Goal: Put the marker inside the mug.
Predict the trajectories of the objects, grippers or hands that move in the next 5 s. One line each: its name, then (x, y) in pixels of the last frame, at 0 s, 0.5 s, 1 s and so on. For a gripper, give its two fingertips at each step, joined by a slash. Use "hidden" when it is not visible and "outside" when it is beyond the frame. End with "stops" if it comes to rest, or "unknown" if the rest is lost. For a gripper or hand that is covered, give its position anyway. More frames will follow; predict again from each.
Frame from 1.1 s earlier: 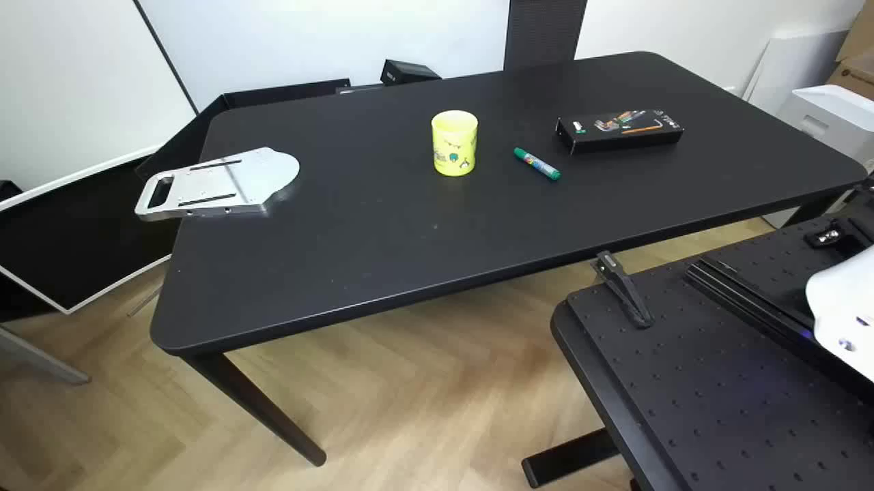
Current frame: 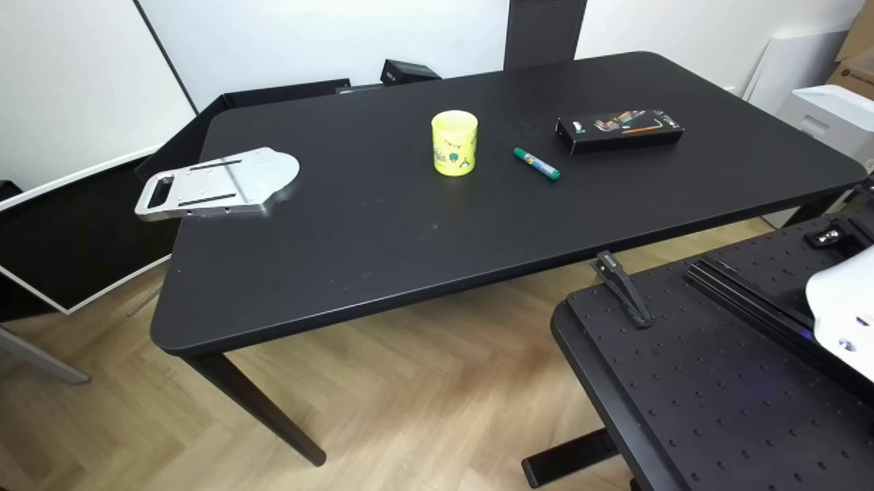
gripper: outside outside outside (612, 48)/(574, 55) (604, 64)/(566, 73) (602, 67)/(566, 78) (576, 89)/(543, 100) (557, 116)/(528, 129) (549, 132)/(517, 145) (548, 141)/(515, 152) (549, 152)/(518, 162)

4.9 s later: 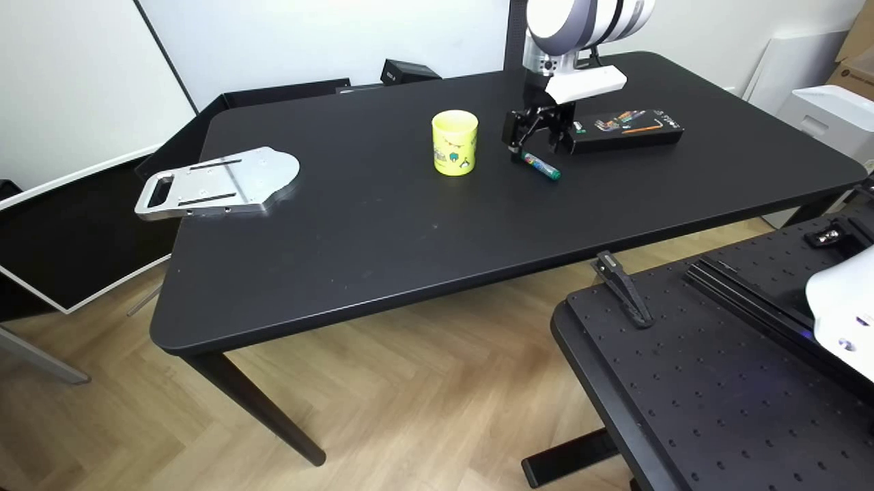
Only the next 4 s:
green marker: (537, 164) (537, 163) (535, 155) (527, 130) (498, 100) (462, 74) (451, 71) (453, 86) (452, 134)
gripper: (550, 150)/(517, 161) (544, 159)/(527, 164) (538, 152)/(530, 152) (536, 133)/(528, 131) (506, 110)/(497, 106) (467, 78)/(460, 72) (459, 78)/(452, 73) (460, 90)/(453, 85) (465, 116)/(452, 106)

